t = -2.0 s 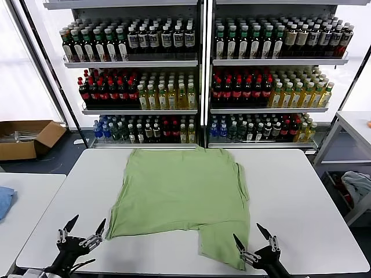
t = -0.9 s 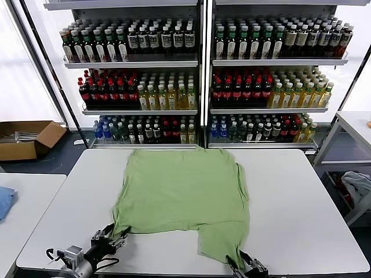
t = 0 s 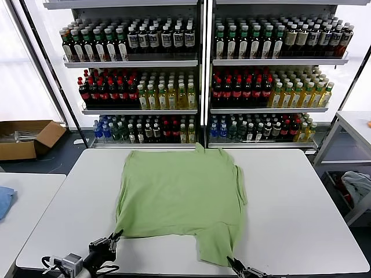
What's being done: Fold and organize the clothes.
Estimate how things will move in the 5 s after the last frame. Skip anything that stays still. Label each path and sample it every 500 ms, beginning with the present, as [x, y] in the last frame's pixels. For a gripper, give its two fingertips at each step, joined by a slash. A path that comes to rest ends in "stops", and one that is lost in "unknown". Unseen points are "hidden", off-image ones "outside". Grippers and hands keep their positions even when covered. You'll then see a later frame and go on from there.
light green polo shirt: [183, 198] [184, 206] [186, 205] [185, 194] [184, 187] [185, 187] [185, 187] [185, 187] [184, 188] [184, 191] [183, 203]
robot's left gripper: [121, 230]/[122, 230] [118, 239]/[120, 239] [121, 230]/[122, 230] [119, 203]/[121, 204] [118, 189]/[124, 190] [110, 189]/[127, 192] [110, 201]/[130, 204] [117, 207]/[128, 208] [120, 208]/[121, 208] [116, 210]/[117, 210] [108, 219]/[109, 220]
robot's right gripper: [231, 258]/[230, 259] [239, 269]/[237, 270] [234, 240]/[233, 241] [233, 200]/[232, 200] [231, 178]/[228, 179] [241, 174]/[227, 180] [248, 197]/[230, 204] [244, 215]/[237, 217] [243, 215]/[242, 215] [250, 217]/[248, 217] [251, 237]/[249, 238]

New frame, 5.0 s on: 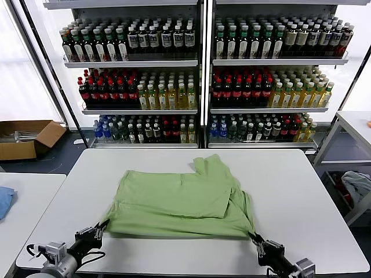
light green polo shirt: [183, 203] [183, 209] [183, 216] [183, 220] [183, 220] [183, 220] [183, 220] [182, 219] [181, 217] [181, 223] [183, 236]
robot's left gripper: [108, 219]/[109, 220] [99, 242]/[103, 243] [80, 233]/[99, 236] [85, 205]/[107, 209] [103, 187]/[122, 192] [114, 185]/[132, 189] [124, 188]/[132, 190] [126, 185]/[128, 186] [123, 179]/[124, 179] [120, 190]/[121, 190] [116, 216]/[119, 217]
robot's right gripper: [251, 237]/[249, 238] [258, 247]/[253, 249] [269, 213]/[252, 220] [255, 181]/[236, 188] [235, 172]/[219, 179] [225, 170]/[211, 177] [216, 174]/[212, 177] [214, 172]/[213, 172] [223, 167]/[222, 168] [236, 187]/[235, 187] [250, 222]/[246, 223]

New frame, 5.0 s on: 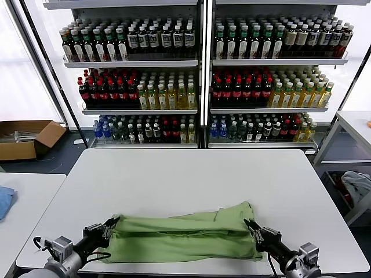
light green polo shirt: [183, 236] [185, 238] [187, 238] [188, 238] [185, 238] [180, 237] [158, 233] [123, 225] [118, 222] [127, 225] [136, 228]
robot's left gripper: [116, 216]/[119, 217] [100, 221]/[117, 227] [99, 228]/[123, 230] [114, 237]/[126, 236] [120, 237]/[121, 237] [119, 235]/[120, 235] [98, 224]/[99, 223] [50, 202]/[51, 202] [78, 191]/[80, 191] [123, 200]/[125, 200] [152, 214]/[156, 215]
robot's right gripper: [250, 222]/[246, 223] [292, 208]/[274, 210] [314, 209]/[289, 210] [319, 208]/[295, 208] [317, 207]/[292, 208] [317, 207]/[292, 208] [315, 204]/[290, 205] [317, 201]/[292, 203] [313, 202]/[288, 203] [309, 205]/[284, 207] [305, 209]/[280, 210]

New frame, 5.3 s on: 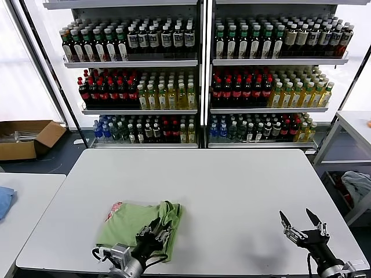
light green polo shirt: [141, 230] [141, 230] [141, 230] [141, 230] [141, 230] [141, 230] [141, 230] [141, 230] [143, 230] [145, 230] [128, 228]
robot's left gripper: [159, 219]/[171, 222] [164, 215]/[187, 219] [124, 201]/[147, 205] [118, 213]/[140, 218] [140, 217]/[162, 224] [151, 221]/[173, 230] [125, 206]/[149, 210] [98, 214]/[121, 213] [106, 224]/[125, 221] [119, 225]/[125, 224] [106, 219]/[107, 218]

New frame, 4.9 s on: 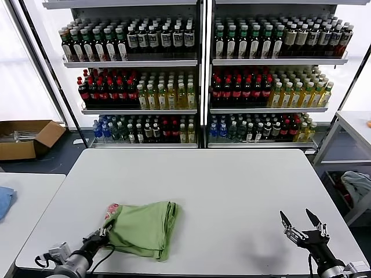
light green polo shirt: [139, 229] [86, 221] [93, 218] [101, 216] [127, 217] [162, 219] [173, 220] [173, 220] [174, 220] [186, 220] [204, 221]
robot's left gripper: [113, 221]/[115, 221] [57, 209]/[59, 208] [28, 194]/[30, 193] [70, 189]/[72, 188] [152, 209]/[154, 208] [190, 206]/[196, 205] [184, 199]/[202, 195] [144, 189]/[165, 184] [130, 190]/[152, 183] stops
robot's right gripper: [305, 210]/[280, 211] [302, 208]/[278, 209] [302, 207]/[278, 209] [306, 207]/[281, 209] [309, 210]/[284, 212] [302, 212]/[276, 215] [269, 210]/[245, 214] [221, 220]/[201, 224] [199, 225]/[191, 227] [219, 223]/[217, 224] [246, 209]/[235, 215]

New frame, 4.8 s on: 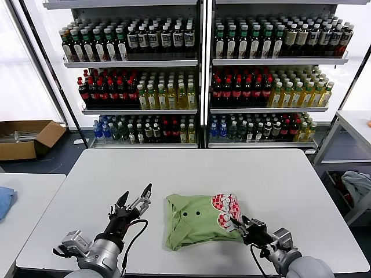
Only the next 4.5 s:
robot's left gripper: [130, 192]/[151, 185] [130, 194]/[151, 187] [128, 196]/[150, 190] [127, 197]/[149, 192] [129, 197]/[151, 194] [128, 195]/[151, 193] [122, 192]/[145, 191] [107, 187]/[131, 187] [97, 183]/[121, 183] [85, 182]/[111, 183]
robot's right gripper: [238, 215]/[231, 219] [243, 201]/[224, 210] [231, 205]/[210, 214] [231, 202]/[210, 211] [231, 207]/[210, 215] [221, 208]/[199, 215] [239, 196]/[215, 203] [283, 189]/[257, 192] [290, 190]/[264, 192] [296, 189]/[269, 191]

